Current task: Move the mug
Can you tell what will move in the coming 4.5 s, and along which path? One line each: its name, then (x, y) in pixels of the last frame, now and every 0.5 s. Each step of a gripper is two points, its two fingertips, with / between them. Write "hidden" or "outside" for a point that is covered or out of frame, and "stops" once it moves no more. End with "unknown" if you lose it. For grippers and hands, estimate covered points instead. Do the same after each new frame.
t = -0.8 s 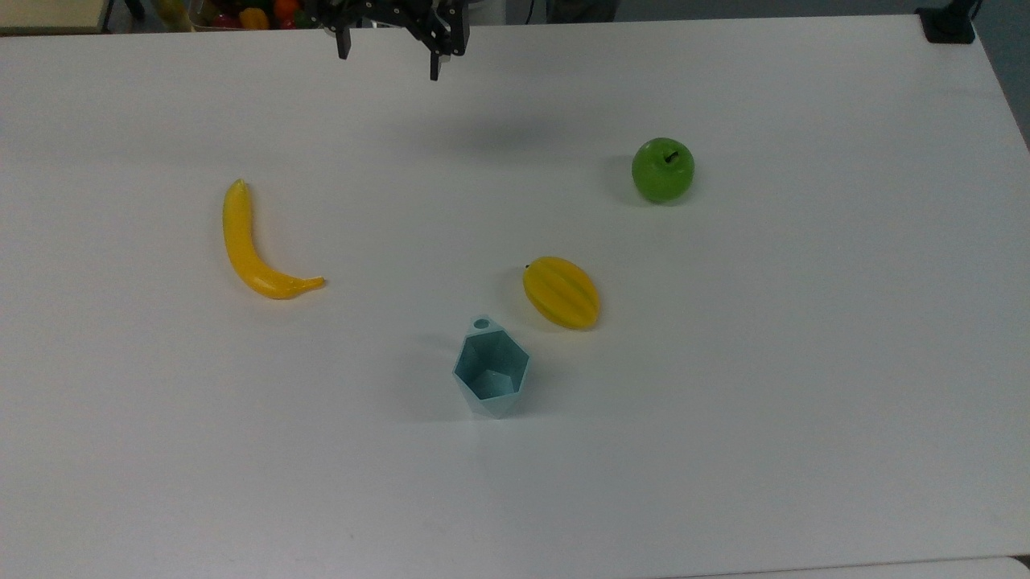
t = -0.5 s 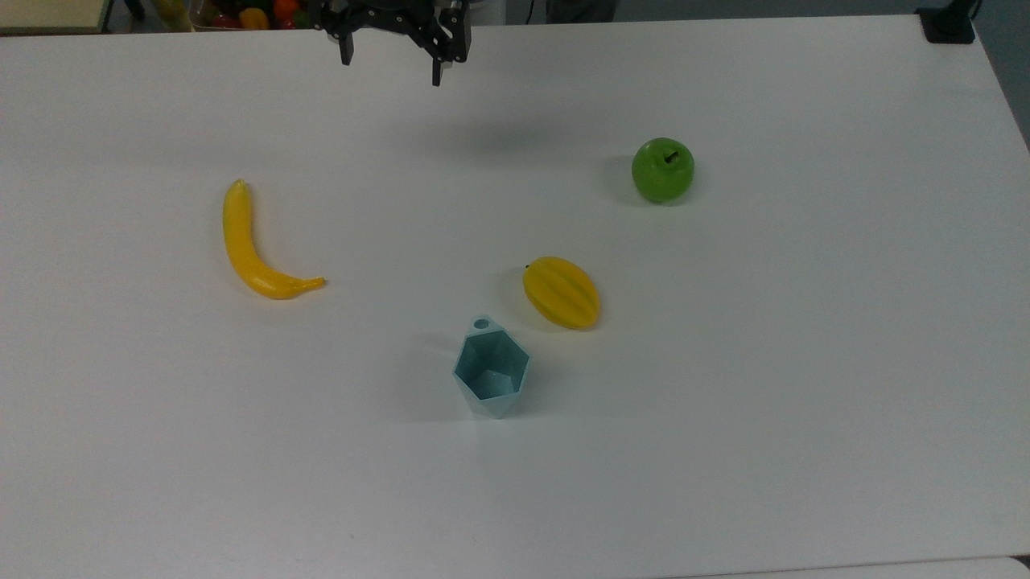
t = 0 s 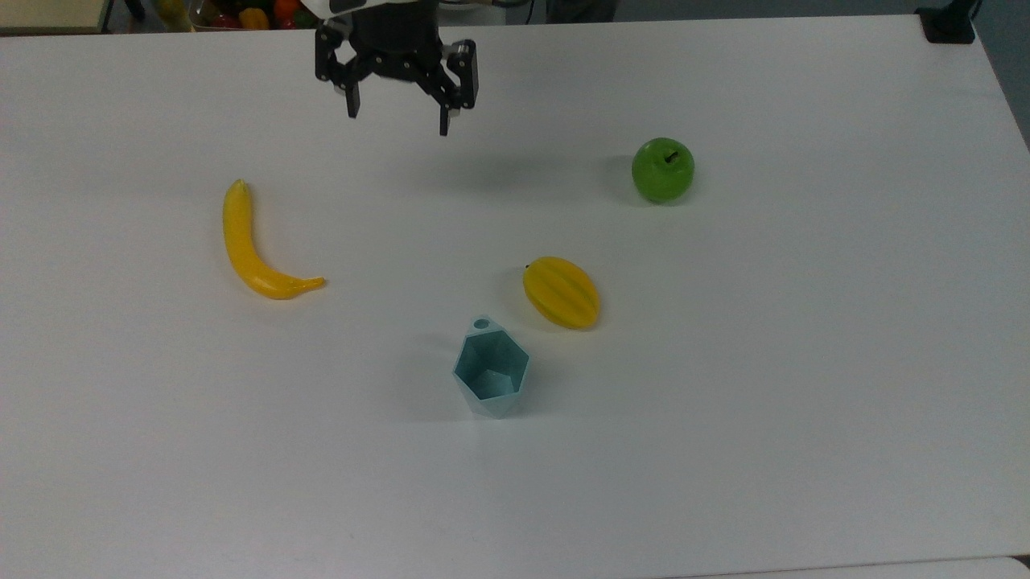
teal hexagonal mug: (492, 370) (492, 370) (492, 370) (492, 370) (492, 371) (494, 374) (480, 365) (448, 278) (430, 227) (425, 214)
gripper: (358, 114)/(440, 130) (407, 232)/(486, 234) (423, 292)/(495, 285) (450, 326)/(514, 322) (475, 332)/(518, 330) (482, 338)/(507, 337) (478, 339)/(496, 338) (442, 243)/(460, 244) (427, 192)/(444, 194) (412, 157)/(456, 165)

